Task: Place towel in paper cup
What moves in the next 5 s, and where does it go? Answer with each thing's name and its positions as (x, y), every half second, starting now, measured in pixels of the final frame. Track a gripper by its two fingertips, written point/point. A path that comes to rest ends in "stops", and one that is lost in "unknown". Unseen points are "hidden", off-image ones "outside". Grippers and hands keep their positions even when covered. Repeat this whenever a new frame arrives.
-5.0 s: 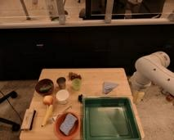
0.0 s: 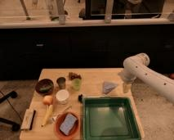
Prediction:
robot's right gripper: (124, 92)/(118, 76) (121, 93)/(116, 77) (119, 95)/(114, 79) (118, 97)/(112, 82) (117, 98)/(112, 83) (117, 99)/(112, 84) (117, 99)/(111, 84) (116, 98)/(110, 83) (114, 96)/(108, 81) (115, 97)/(109, 82) (114, 95)/(109, 84)

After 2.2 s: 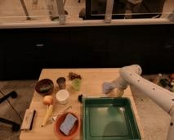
robot's right gripper: (117, 98)/(112, 83) (117, 99)/(112, 84) (117, 99)/(111, 84) (115, 97)/(109, 82) (114, 95)/(108, 81) (114, 97)/(109, 82) (115, 96)/(110, 85) (114, 94)/(111, 88) (114, 93)/(112, 88) (113, 90)/(112, 89) (113, 91)/(110, 85)

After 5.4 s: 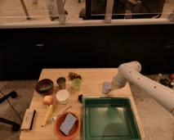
small gray-blue towel: (109, 87) (109, 87) (109, 88) (109, 88) (109, 88) (109, 88) (109, 89) (109, 87) (107, 86) (106, 84) (104, 83)
robot's right gripper: (114, 93)/(109, 84) (114, 94)/(107, 79) (112, 92)/(105, 78) (112, 92)/(106, 79) (113, 93)/(106, 81) (113, 91)/(109, 84) (111, 87)/(111, 86) (111, 85)/(110, 84) (110, 84)/(109, 83) (109, 83)/(108, 81) (107, 82)/(106, 79)

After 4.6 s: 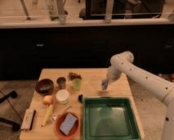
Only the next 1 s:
robot's right gripper: (108, 83)/(107, 80) (107, 82)/(105, 79) (106, 81)/(104, 77)

